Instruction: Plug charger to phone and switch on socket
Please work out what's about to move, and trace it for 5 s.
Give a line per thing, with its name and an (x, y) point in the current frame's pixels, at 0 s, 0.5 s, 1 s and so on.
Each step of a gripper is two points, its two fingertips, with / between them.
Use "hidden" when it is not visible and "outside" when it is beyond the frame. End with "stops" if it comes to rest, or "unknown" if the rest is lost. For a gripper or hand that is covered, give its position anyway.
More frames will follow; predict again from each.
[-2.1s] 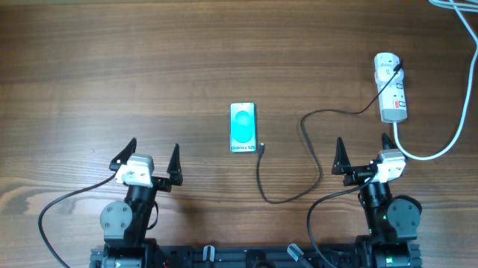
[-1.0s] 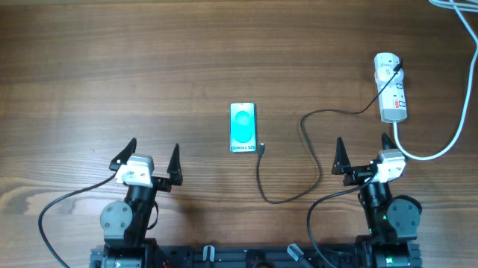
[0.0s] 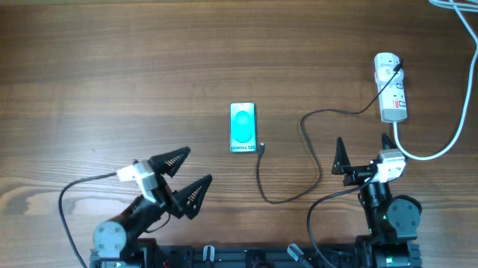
robot's left gripper: (188, 148)/(209, 174) (170, 129)/(198, 132) (214, 133)/(249, 125) (226, 109)/(264, 106) (229, 115)/(263, 114) (225, 129)/(258, 128) (225, 128)/(258, 128) (226, 129)/(258, 128) (230, 130)/(262, 130) (233, 131)/(258, 131) (229, 132)/(252, 131)

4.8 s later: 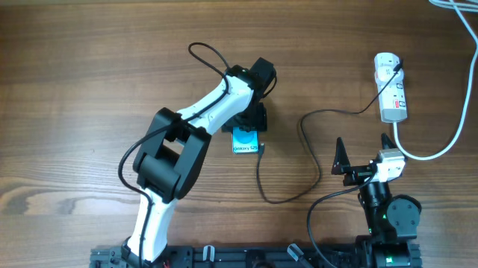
blue-screen smartphone: (244, 128) (261, 124) (269, 91) (259, 64) (236, 52) stops
robot's left gripper: (233, 131)/(257, 131) (251, 128)/(279, 124) (282, 104)/(297, 82) (258, 76)/(263, 47) (236, 64)/(237, 35) stops
robot's right gripper: (340, 138)/(381, 134) (340, 139)/(381, 134) (340, 139)/(381, 134) (340, 139)/(381, 134) (340, 139)/(381, 134) (340, 139)/(381, 134) (340, 139)/(381, 134) (340, 139)/(381, 134) (340, 139)/(381, 134) (340, 139)/(381, 134) (326, 153)/(342, 135)

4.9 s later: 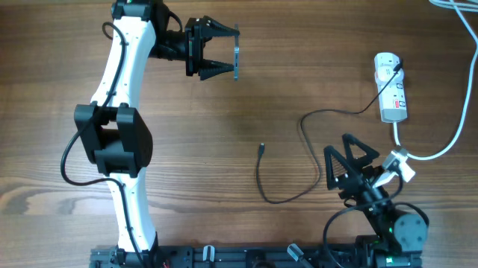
robot's left gripper: (236, 65)/(237, 35) (236, 65)/(237, 35) (236, 65)/(237, 35) (236, 65)/(237, 35) (236, 65)/(237, 35) (236, 65)/(237, 35) (236, 65)/(237, 35) (236, 69)/(237, 26) (237, 56)/(237, 38) (237, 51)/(237, 45) (234, 53)/(234, 53)
robot's right gripper: (327, 148)/(344, 135) (314, 114)/(340, 108) (240, 93)/(286, 82) (221, 56)/(253, 54) (223, 58)/(251, 57) (230, 54)/(244, 54) (235, 51)/(240, 52) (243, 52)/(244, 53) (251, 51)/(251, 52) (247, 52)/(247, 54) (257, 43)/(285, 81)

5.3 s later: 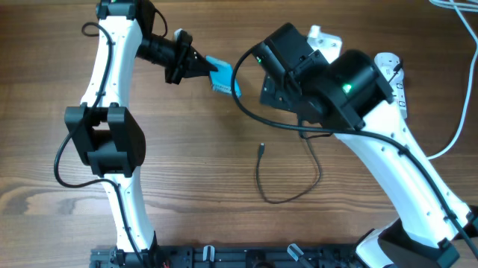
blue-screen smartphone: (223, 76) (194, 78) (154, 83) (150, 86) (149, 86) (149, 86) (149, 86) (150, 86) (150, 86) (150, 86) (195, 81)
robot's left gripper: (217, 72)/(217, 71) (177, 75)/(177, 74) (149, 83)/(150, 83) (149, 93)/(149, 93) (149, 93)/(149, 93) (149, 93)/(149, 93) (149, 93)/(149, 93) (149, 93)/(149, 93) (149, 93)/(149, 93) (149, 93)/(149, 92) (221, 67)/(221, 67)
robot's right gripper: (277, 86)/(325, 96) (282, 115)/(322, 118) (255, 149)/(286, 153) (264, 154)/(280, 158) (257, 155)/(271, 159) (256, 159)/(269, 162) (258, 159)/(264, 161) (258, 158)/(263, 159) (259, 157)/(262, 158) (260, 157)/(260, 158) (237, 149)/(237, 149)

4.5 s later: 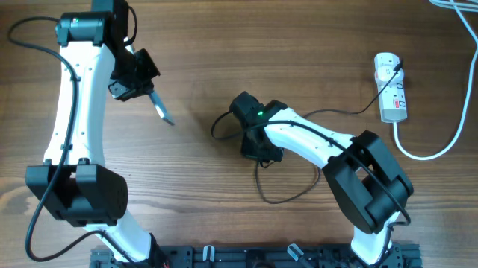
blue-screen smartphone: (150, 86) (199, 81) (238, 77) (238, 76) (238, 75) (238, 75) (237, 75) (235, 76) (232, 83) (231, 108) (253, 118)
black charger cable plug: hidden hidden (241, 127) (239, 124) (237, 120) (235, 118) (235, 118) (234, 118) (231, 122) (232, 143) (252, 148)
robot's left gripper: (150, 92)/(150, 92) (225, 68)/(225, 68) (232, 71)/(233, 71) (233, 69)/(233, 69) (233, 70)/(233, 70) (233, 70)/(233, 70) (231, 70)/(231, 70) (230, 70)/(230, 70) (229, 76)/(229, 76) (227, 106)/(227, 106) (252, 114)/(252, 114)
robot's right gripper: (259, 158)/(260, 158) (237, 149)/(237, 149) (239, 136)/(240, 135) (234, 131)/(235, 131) (235, 130)/(236, 130) (234, 128)/(234, 128) (234, 127)/(234, 127) (233, 125)/(234, 124) (228, 108)/(244, 107) (245, 135)/(283, 137) (247, 135)/(285, 137)

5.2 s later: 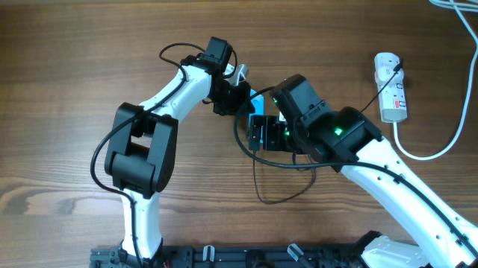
robot's left gripper: (253, 112)/(253, 112) (238, 116)/(248, 114) (184, 86)/(220, 79) (151, 72)/(196, 67) stops
robot's right gripper: (249, 134)/(287, 136) (249, 133)/(287, 135) (312, 114)/(350, 128) (410, 81)/(444, 103) (408, 88)/(439, 107) (401, 86)/(431, 104) (402, 85)/(430, 104) (396, 95)/(424, 115) (374, 84)/(415, 101) (351, 125)/(390, 139) (347, 125)/(389, 123)

